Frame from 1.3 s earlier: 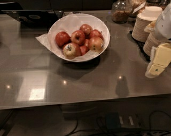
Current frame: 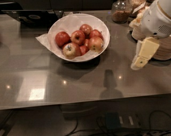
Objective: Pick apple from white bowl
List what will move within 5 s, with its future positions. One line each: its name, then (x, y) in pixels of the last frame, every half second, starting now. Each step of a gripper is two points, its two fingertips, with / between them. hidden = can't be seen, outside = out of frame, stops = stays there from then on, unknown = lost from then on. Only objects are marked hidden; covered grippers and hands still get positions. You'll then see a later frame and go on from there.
robot gripper with yellow fingers: (133, 68)/(130, 25) (124, 63)/(122, 25) (114, 58)/(113, 24) (107, 54)/(107, 23) (102, 53)/(103, 24) (98, 51)/(99, 25) (96, 50)/(97, 27) (95, 50)/(95, 28) (94, 49)/(95, 29) (94, 49)/(95, 31) (94, 49)/(95, 32)

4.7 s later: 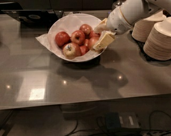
red-yellow apple with sticker: (96, 44) (96, 44) (96, 44) (96, 44) (94, 46) (92, 46) (92, 46) (93, 44) (94, 38) (96, 31) (94, 25)
robot gripper with yellow fingers: (94, 48)/(95, 31) (94, 49)/(95, 32) (94, 50)/(95, 33) (94, 51)/(94, 35) (91, 53)/(92, 37) (88, 55)/(89, 40) (87, 55)/(89, 40) (88, 53)/(89, 38) (90, 48)/(90, 31) (92, 42)/(90, 25) (91, 36)/(87, 20)

